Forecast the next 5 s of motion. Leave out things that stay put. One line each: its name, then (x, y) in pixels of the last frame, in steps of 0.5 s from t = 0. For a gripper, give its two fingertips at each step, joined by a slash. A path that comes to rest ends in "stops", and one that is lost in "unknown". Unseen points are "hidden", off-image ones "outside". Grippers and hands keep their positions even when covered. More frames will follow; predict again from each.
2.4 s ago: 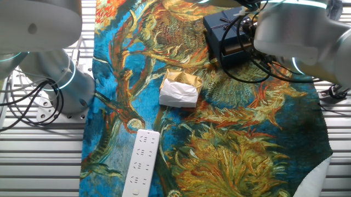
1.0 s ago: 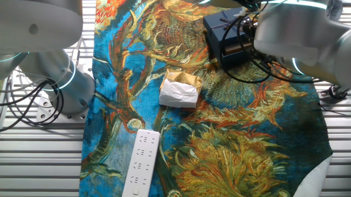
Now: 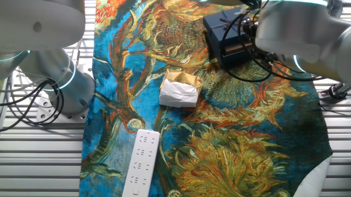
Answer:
gripper: (243, 32)/(248, 48) (243, 32)/(248, 48) (243, 32)/(248, 48) (243, 32)/(248, 48) (242, 32)/(248, 48) (238, 24)/(244, 41) (242, 6)/(246, 23) (244, 1)/(248, 17) (242, 2)/(248, 19) (241, 8)/(249, 23) (239, 14)/(247, 28)

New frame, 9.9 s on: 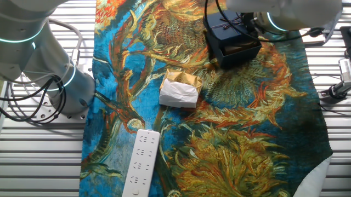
navy gift box lid with bow: (231, 25) (231, 26) (232, 28) (233, 29) (233, 31) (234, 32) (234, 33) stops
gripper: (242, 23)/(242, 23) (241, 23)/(241, 23) (243, 25)/(243, 25) (244, 28)/(244, 28) (244, 30)/(244, 30) (245, 31)/(245, 31) (246, 33)/(246, 33) (247, 34)/(247, 34) (249, 36)/(249, 36) (243, 35)/(243, 35) (240, 31)/(240, 31)

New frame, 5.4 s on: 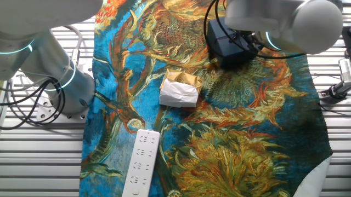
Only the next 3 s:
gripper: (239, 29)/(239, 29) (238, 27)/(238, 27) (237, 26)/(237, 26) (236, 25)/(236, 25) (237, 25)/(237, 25) (237, 22)/(237, 22) (237, 14)/(240, 22)

